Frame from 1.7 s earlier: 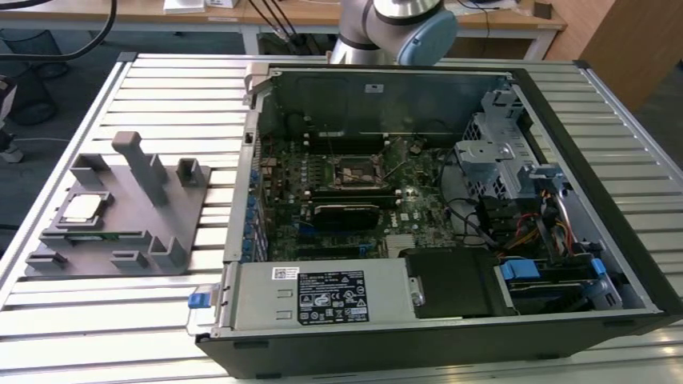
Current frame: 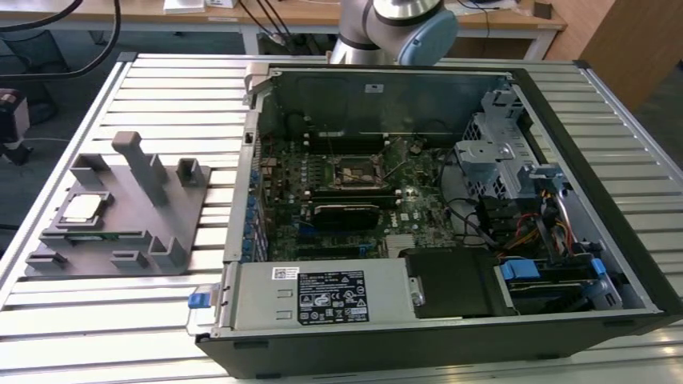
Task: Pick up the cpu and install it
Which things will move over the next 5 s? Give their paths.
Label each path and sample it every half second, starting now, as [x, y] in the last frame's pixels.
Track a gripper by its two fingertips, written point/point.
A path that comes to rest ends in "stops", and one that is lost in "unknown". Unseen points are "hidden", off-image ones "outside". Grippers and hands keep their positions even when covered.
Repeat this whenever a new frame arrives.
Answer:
gripper: [37, 180]/[15, 180] [47, 183]/[12, 183] [58, 186]/[18, 187] [61, 188]/[20, 191] [62, 189]/[21, 194] [63, 190]/[23, 196] [64, 191]/[24, 197] [65, 192]/[25, 198] [67, 194]/[27, 199] [69, 196]/[29, 201] [70, 198]/[31, 203]

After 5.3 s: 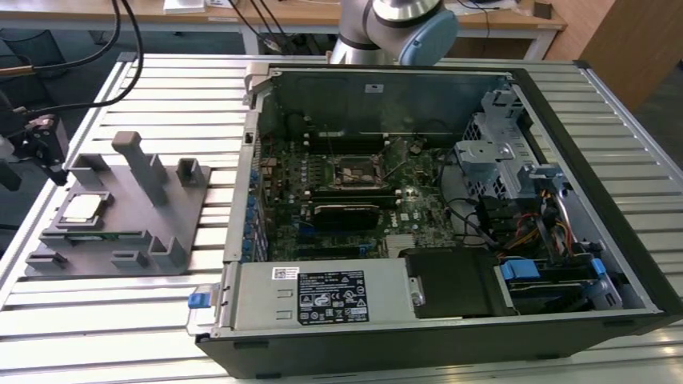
gripper: [71, 199]/[32, 204] [73, 200]/[33, 206] [74, 202]/[35, 207] [75, 203]/[36, 209] [77, 205]/[39, 211] [79, 208]/[41, 212] [80, 210]/[44, 212] [83, 211]/[46, 212] [87, 212]/[51, 213] [90, 214]/[55, 215] [94, 216]/[59, 216]

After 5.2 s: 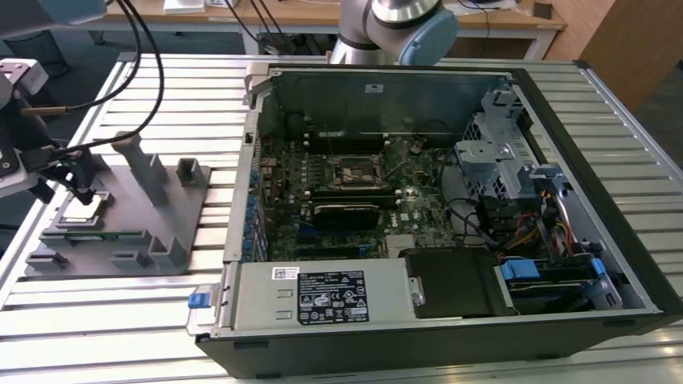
gripper: [96, 215]/[61, 215] [101, 215]/[62, 215] [103, 218]/[66, 218] [105, 220]/[67, 220] [105, 220]/[68, 221] [106, 222]/[69, 222] [107, 223]/[70, 224] [108, 225]/[72, 225] stops

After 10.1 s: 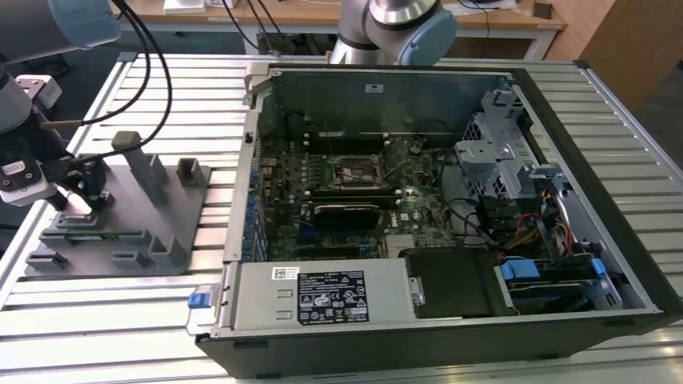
silver square CPU: [79, 204] [79, 203] [78, 203] [76, 201] [74, 199] [73, 197] [71, 196] [70, 194] [68, 193] [66, 190] [64, 188]
gripper: [103, 221]/[74, 222] [103, 221]/[74, 222] [103, 220]/[73, 221] [101, 219]/[71, 219] [100, 217]/[70, 218] [99, 216]/[68, 216] [97, 214]/[67, 215] [96, 213]/[65, 213] [94, 211]/[63, 211] stops

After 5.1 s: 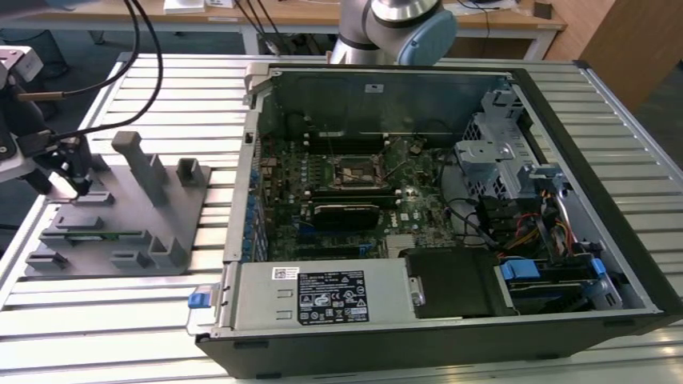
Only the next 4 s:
silver square CPU: [64, 188] [62, 186] [60, 184] [58, 183] [56, 181] [54, 179] [51, 176] [48, 173] [45, 169]
gripper: [91, 207]/[60, 207] [90, 205]/[58, 205] [88, 203]/[57, 204] [87, 202]/[55, 202] [86, 200]/[54, 200] [84, 197]/[52, 198] [82, 195]/[49, 195] [80, 192]/[47, 192] [77, 189]/[44, 189]

